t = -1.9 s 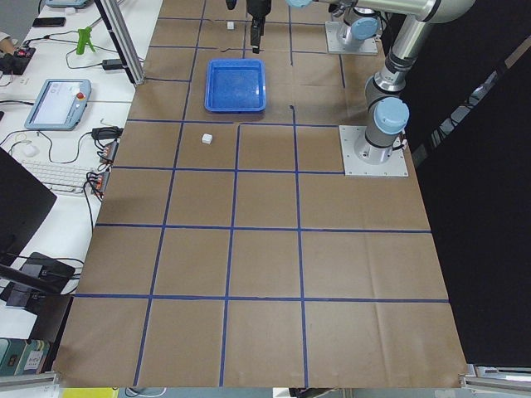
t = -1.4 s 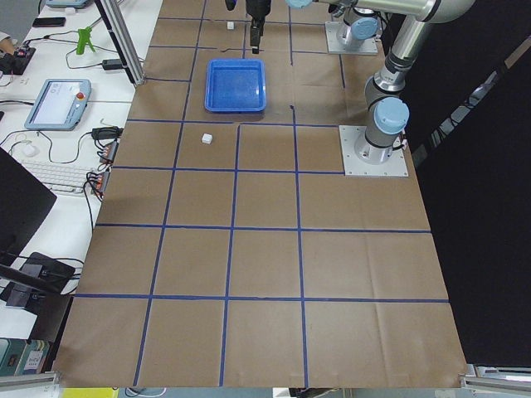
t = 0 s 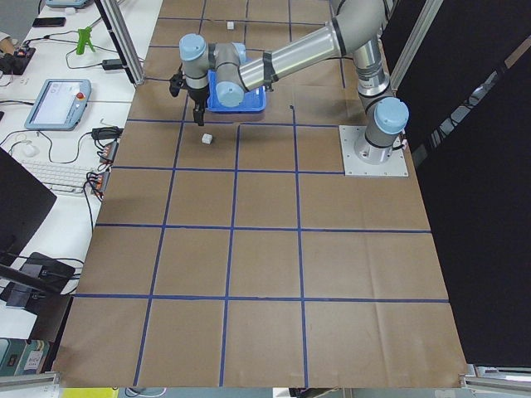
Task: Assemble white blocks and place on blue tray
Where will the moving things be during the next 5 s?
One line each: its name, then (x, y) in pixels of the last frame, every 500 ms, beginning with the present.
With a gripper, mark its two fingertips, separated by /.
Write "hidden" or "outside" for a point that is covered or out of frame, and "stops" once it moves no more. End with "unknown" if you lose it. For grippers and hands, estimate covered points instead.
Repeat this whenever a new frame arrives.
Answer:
white block: (207, 138) (207, 138) (207, 138) (208, 135) (216, 118) (229, 93) (236, 83) (238, 86) stops
robot's left gripper: (201, 126)/(205, 110) (203, 138)/(208, 122) (207, 142)/(211, 127) (207, 137)/(209, 130) (213, 107)/(216, 102) (229, 83)/(236, 80) (233, 85)/(240, 84) (235, 89)/(242, 88) (232, 86)/(249, 83) (233, 74)/(250, 67) (239, 59)/(252, 48)
robot's right gripper: outside outside outside outside outside (239, 3)/(222, 3) (237, 18)/(221, 17) (240, 24)/(224, 24) (239, 26)/(226, 26) (235, 26)/(229, 26) (233, 20)/(227, 19)

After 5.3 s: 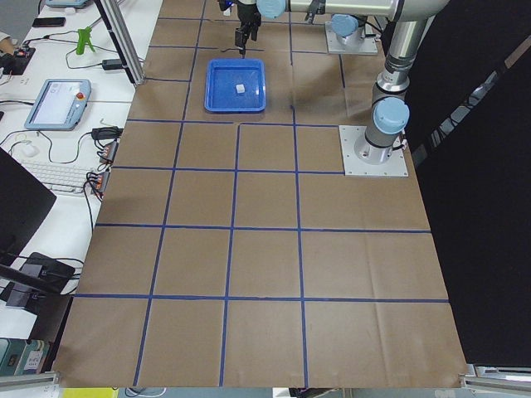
white block: (227, 12) (229, 19) (231, 33) (232, 50) (234, 68) (236, 77) (239, 80) stops
robot's left gripper: (243, 55)/(254, 42) (244, 57)/(252, 43) (245, 57)/(251, 42) (245, 59)/(250, 44) (249, 61)/(252, 45) stops
robot's right gripper: (232, 14)/(225, 13) (234, 19)/(227, 18) (234, 36)/(227, 36) (236, 59)/(229, 58) (239, 74)/(232, 74) (242, 79)/(235, 79) (245, 83)/(238, 83) stops

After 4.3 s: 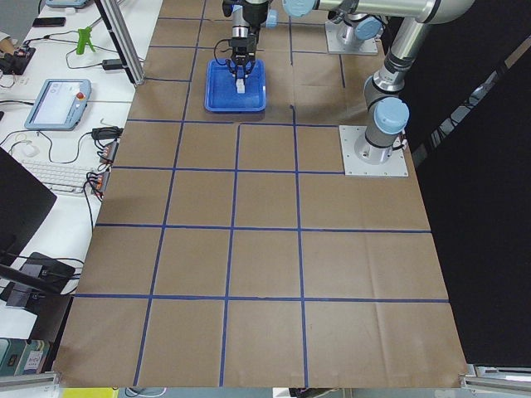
robot's right gripper: (245, 84)/(238, 84) (245, 84)/(238, 84) (245, 85)/(238, 84) (246, 85)/(238, 84) (246, 84)/(237, 84) (246, 79)/(229, 78) (242, 67)/(224, 64) (248, 49)/(232, 46) (252, 28)/(238, 26) (246, 2)/outside outside

